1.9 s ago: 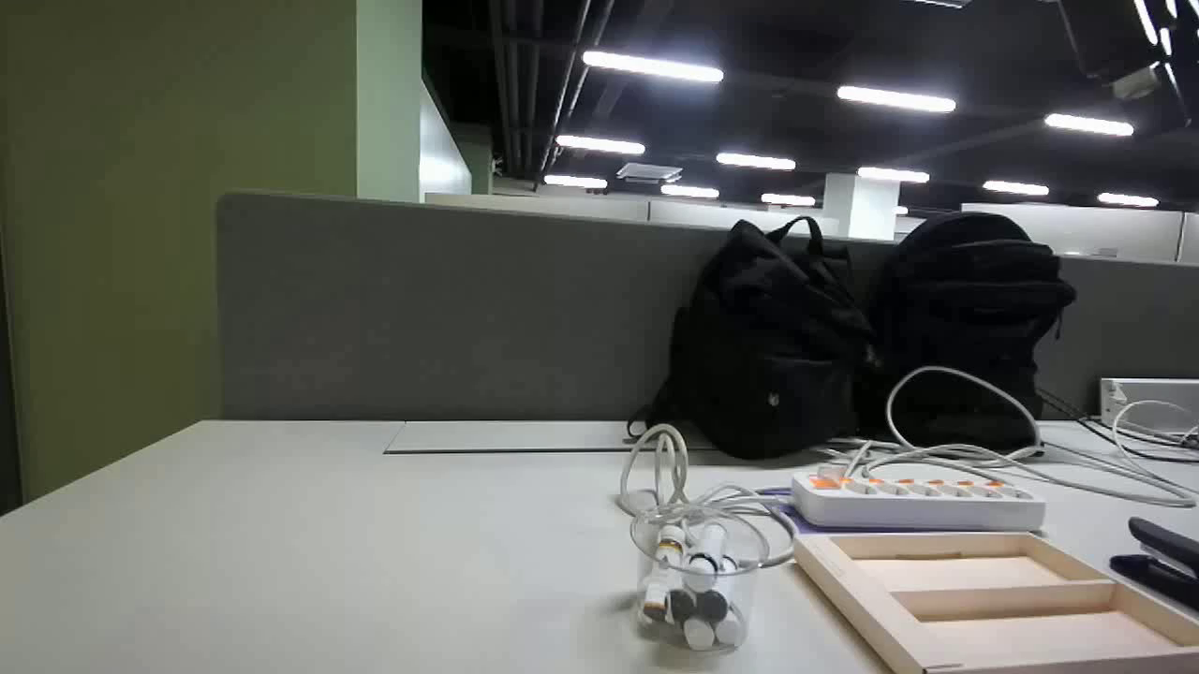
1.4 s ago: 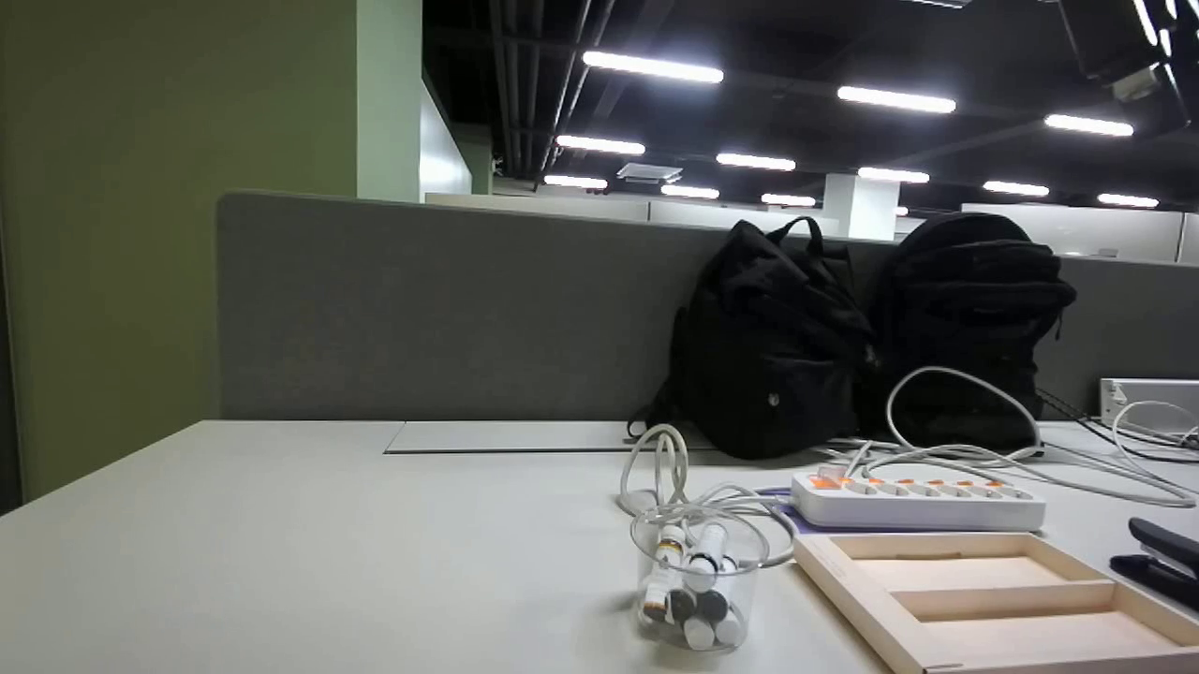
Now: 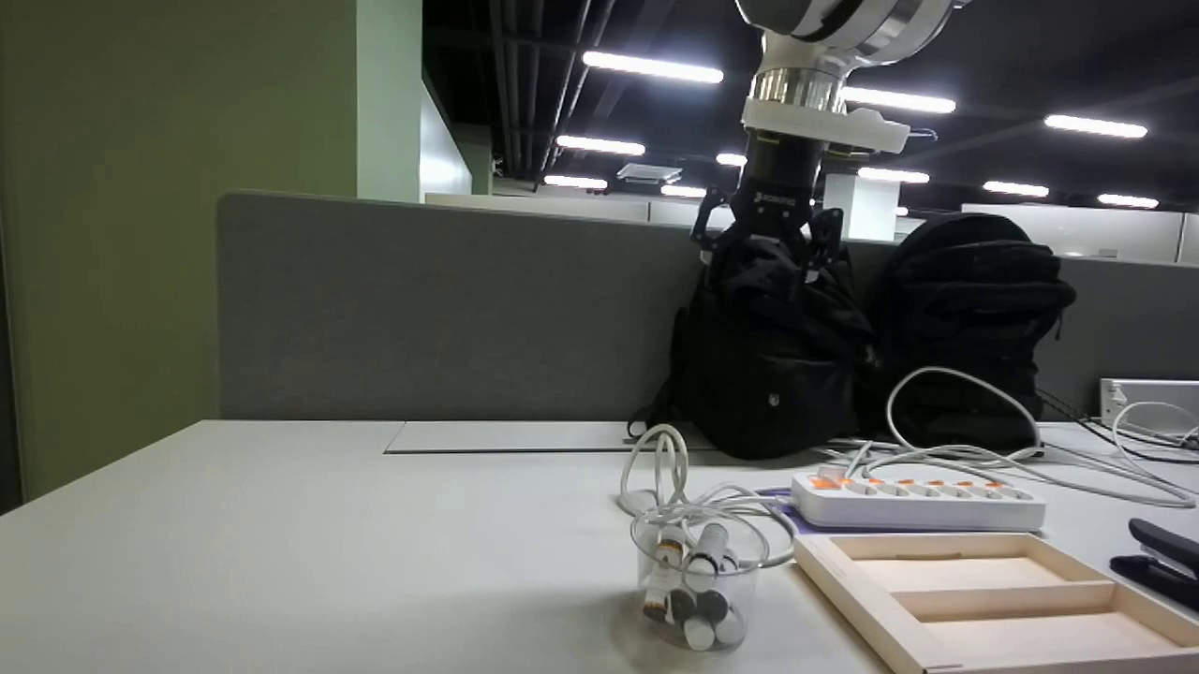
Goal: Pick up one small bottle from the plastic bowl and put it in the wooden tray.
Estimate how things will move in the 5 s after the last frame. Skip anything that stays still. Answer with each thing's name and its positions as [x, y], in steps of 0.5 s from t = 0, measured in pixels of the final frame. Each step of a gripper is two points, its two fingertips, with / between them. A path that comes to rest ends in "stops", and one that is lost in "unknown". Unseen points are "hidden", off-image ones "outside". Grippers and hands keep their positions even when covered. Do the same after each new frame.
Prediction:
clear plastic bowl of small bottles: [697, 580] [697, 580] [697, 580] [697, 580] [697, 580] [697, 580] [700, 583] [712, 589] [714, 590] stops
gripper: [790, 301]/[712, 286] [789, 299]/[711, 285] [791, 365]/[706, 351] [769, 432]/[681, 410] [740, 495]/[647, 468] [730, 527]/[638, 499] [696, 540]/[636, 521] [671, 539]/[648, 531] [711, 539]/[639, 517] [746, 546]/[652, 518] [708, 556]/[656, 541]

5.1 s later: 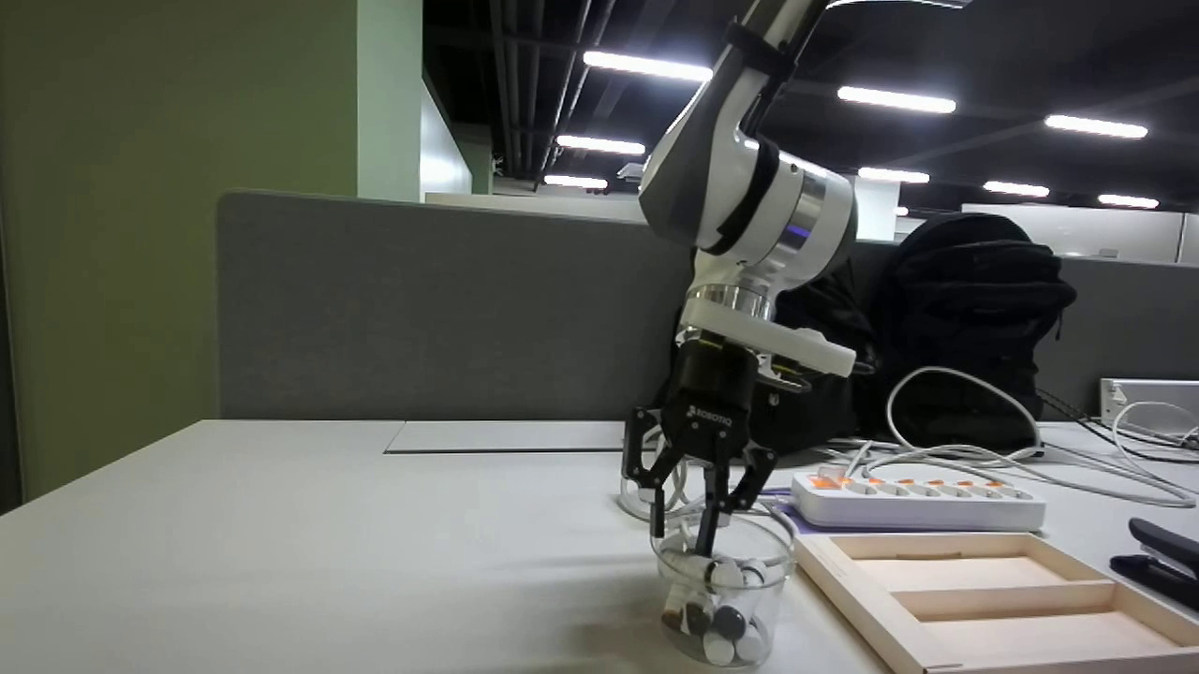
small white bottle with black band: [701, 569] [701, 567] [701, 567] [714, 574] [727, 580] [724, 581] [722, 582] [719, 583] [719, 588] [712, 559] [710, 472]
clear plastic bowl of small bottles: [721, 594] [716, 590] [714, 590] [723, 592] [732, 594] [734, 596] [736, 599] [742, 602] [759, 607] stops
gripper: [703, 554]/[657, 540] [710, 556]/[655, 539] [756, 549]/[666, 520] [777, 549]/[694, 529] [752, 567]/[710, 558] [746, 570]/[714, 563] [771, 582]/[693, 566] [760, 581]/[687, 567] [736, 587]/[706, 582] [734, 582]/[705, 577] [713, 474]/[687, 467]

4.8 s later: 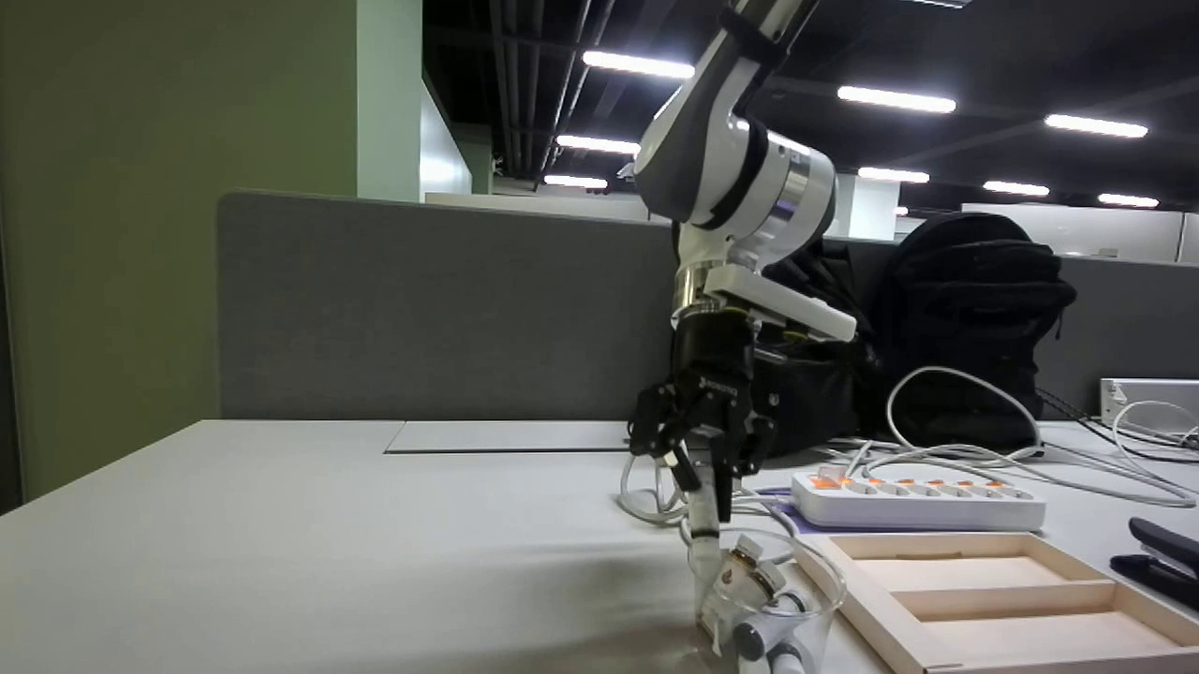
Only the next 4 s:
small white bottle with black band: [702, 513] [726, 421] [821, 471] [922, 514] [988, 564] [1010, 597] [1005, 599] [990, 598] [961, 608]
gripper: [718, 525]/[690, 519] [738, 425]/[713, 419] [835, 474]/[811, 472] [933, 518]/[909, 520] [1003, 563]/[979, 566] [1026, 596]/[1001, 600] [1025, 606]/[1000, 611] [1010, 597]/[985, 601] [1022, 588]/[966, 597]

